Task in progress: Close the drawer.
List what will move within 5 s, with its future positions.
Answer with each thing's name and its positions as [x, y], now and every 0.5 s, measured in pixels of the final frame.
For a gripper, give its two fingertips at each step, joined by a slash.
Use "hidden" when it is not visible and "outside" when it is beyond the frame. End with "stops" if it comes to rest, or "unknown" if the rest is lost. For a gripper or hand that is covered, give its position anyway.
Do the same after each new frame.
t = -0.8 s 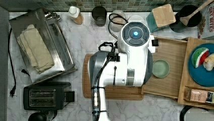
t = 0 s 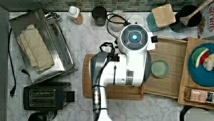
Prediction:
wooden drawer with black handle: [164, 67] [164, 67] [164, 67] [164, 67] [164, 67] [164, 67] [167, 67] [175, 68] [186, 70] [198, 72] [198, 72]
small green bowl: [160, 69] [160, 69] [160, 69] [160, 69] [160, 69] [160, 69] [163, 69] [171, 71] [176, 72] hidden hidden
gripper: [128, 51]/[125, 49] [124, 46]/[122, 44] [121, 51]/[119, 50] [122, 56]/[119, 56] [124, 55]/[121, 54] [127, 56]/[125, 55] [137, 61]/[134, 61] [146, 62]/[143, 61] [160, 63]/[157, 63] [171, 65]/[168, 64] [171, 65]/[168, 64]

